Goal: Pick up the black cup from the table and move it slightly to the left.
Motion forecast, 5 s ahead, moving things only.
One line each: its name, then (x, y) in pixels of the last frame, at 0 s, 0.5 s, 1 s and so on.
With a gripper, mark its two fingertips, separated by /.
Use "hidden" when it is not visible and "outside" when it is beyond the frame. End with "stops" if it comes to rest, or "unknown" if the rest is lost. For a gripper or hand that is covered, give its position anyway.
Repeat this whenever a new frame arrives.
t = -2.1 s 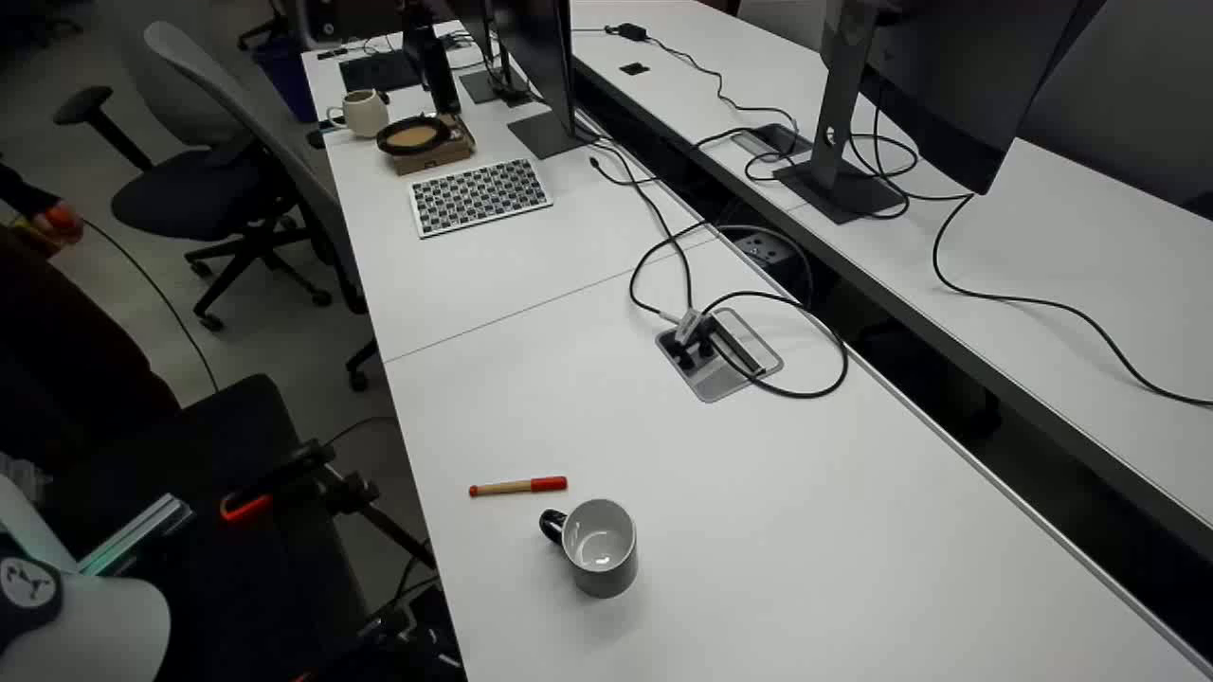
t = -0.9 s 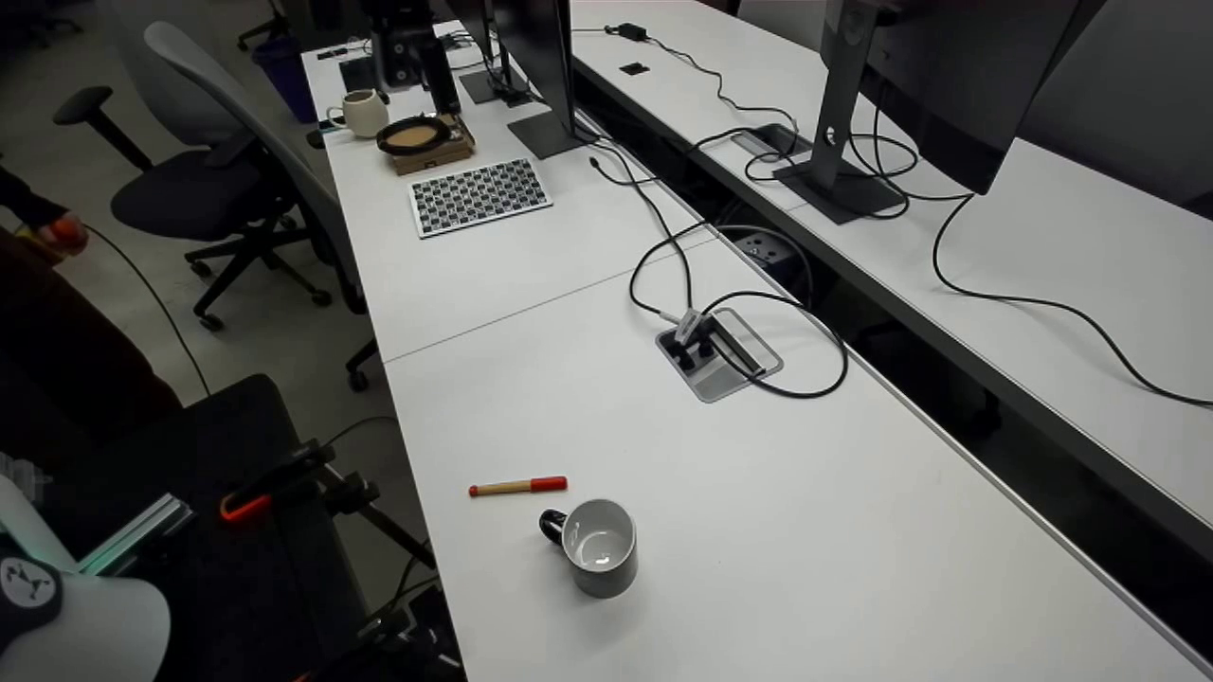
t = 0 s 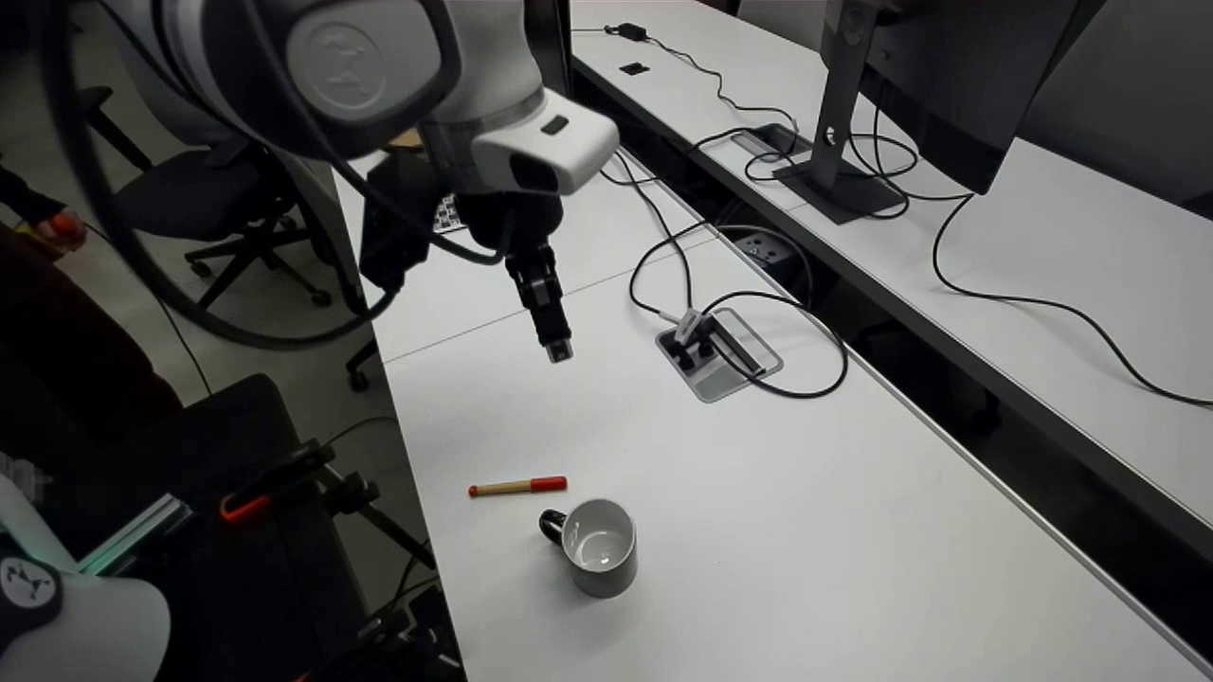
gripper: (566, 354)/(546, 299) (571, 384)/(557, 328) (565, 394)/(554, 337) (578, 443)/(575, 380) (591, 474)/(595, 410) (587, 513)/(602, 446) (576, 527)/(597, 461) (583, 527)/(599, 462) (593, 535)/(604, 469) (598, 532)/(606, 481) (606, 515)/(608, 503)

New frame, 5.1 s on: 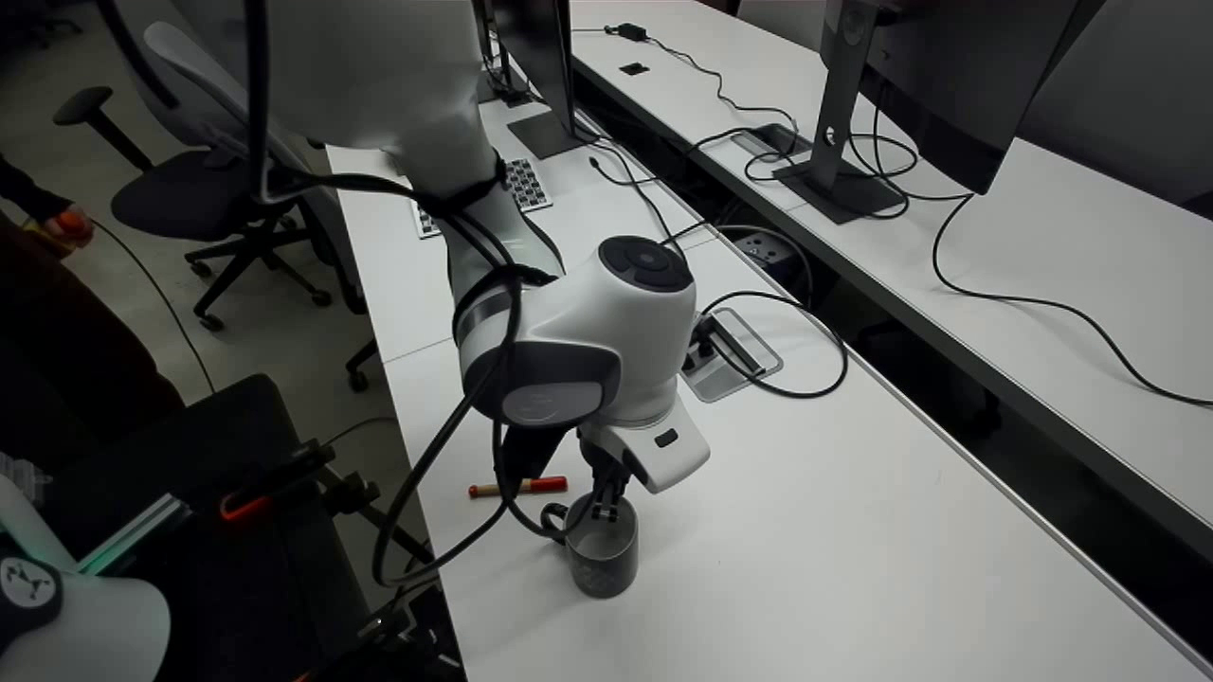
black cup with white interior: (597, 546) (609, 517) (622, 489) (606, 427) (585, 359) (571, 332) (559, 319) (540, 347) (497, 365) (475, 361) (459, 359)
gripper: (607, 513)/(608, 505) (609, 511)/(610, 504) (627, 466)/(628, 459) (613, 387)/(610, 382) (576, 339)/(573, 335) (549, 298)/(545, 297) (546, 300)/(542, 298) (532, 338)/(528, 336) (485, 345)/(482, 342) (451, 335)/(447, 332) (447, 346)/(442, 344)

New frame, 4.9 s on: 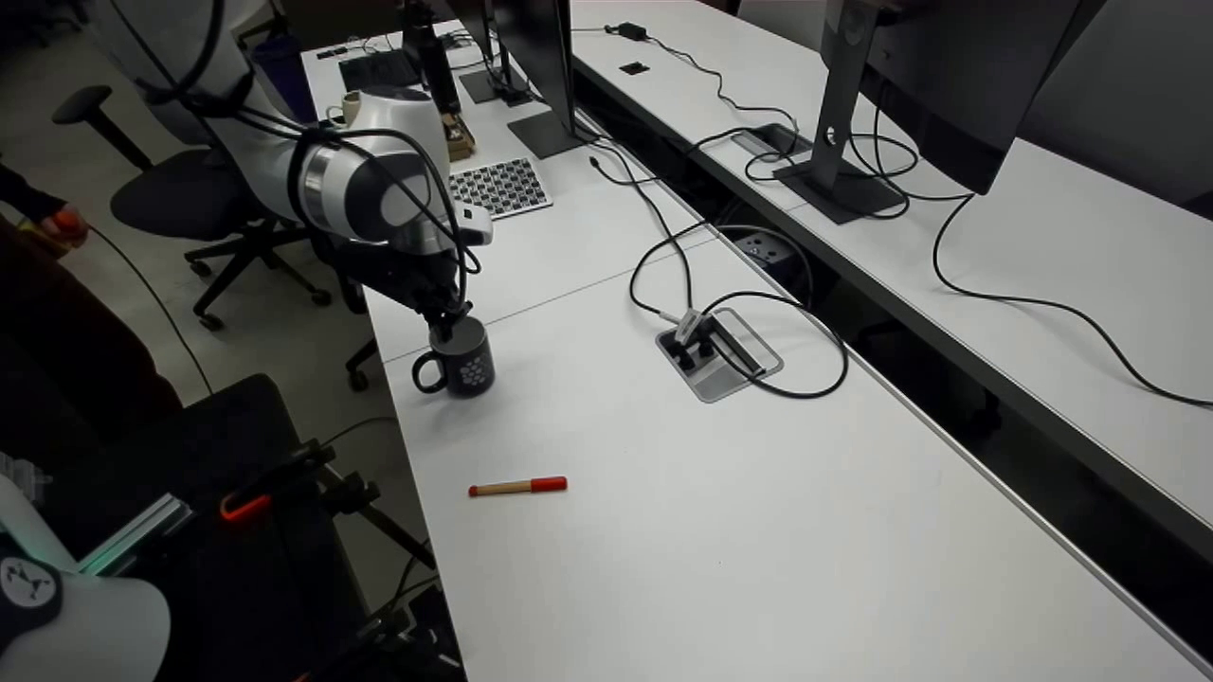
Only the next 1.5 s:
gripper: (447, 342)/(442, 339) (445, 348)/(440, 347) (461, 345)/(443, 339) (497, 316)/(454, 305)

